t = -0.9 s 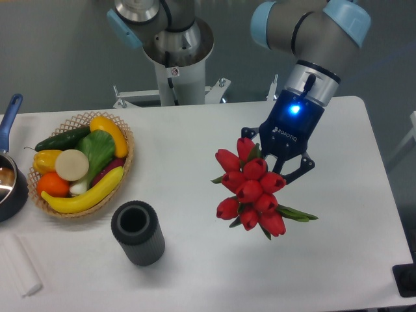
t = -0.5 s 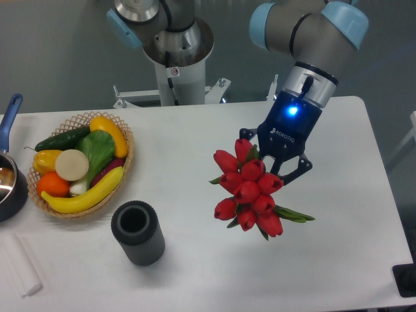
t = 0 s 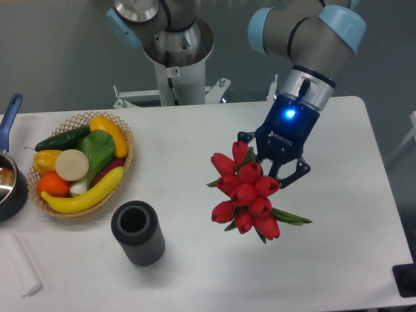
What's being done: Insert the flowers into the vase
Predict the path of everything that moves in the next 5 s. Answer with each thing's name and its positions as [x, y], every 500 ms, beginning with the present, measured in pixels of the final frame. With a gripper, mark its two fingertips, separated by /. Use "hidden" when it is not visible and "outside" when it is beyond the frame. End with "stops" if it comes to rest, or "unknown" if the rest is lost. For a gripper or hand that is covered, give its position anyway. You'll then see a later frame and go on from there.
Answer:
red tulip bouquet: [249, 192] [208, 196] [151, 175] [111, 162] [104, 153] [109, 168] [113, 183] [118, 196] [123, 205] [125, 210] [124, 211]
gripper: [256, 201]/[245, 195] [220, 210]/[208, 202] [162, 198]/[152, 188] [117, 190]/[109, 178] [107, 182]/[101, 169] [103, 186]/[97, 174] [109, 198]/[102, 185] [117, 212]/[111, 199] [122, 218]/[116, 206] [124, 222]/[118, 210] [125, 223]/[118, 209]

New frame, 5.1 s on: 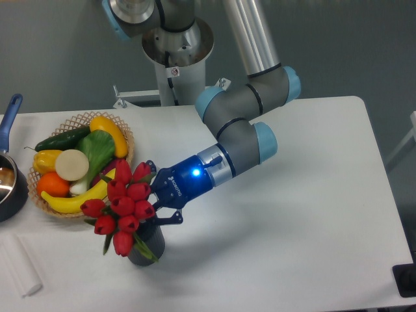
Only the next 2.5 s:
gripper: [126, 223]/[118, 208] [139, 232]/[120, 197] [148, 235]/[126, 197] [151, 231]/[128, 195] [174, 223]/[148, 192] [239, 205]/[206, 182]

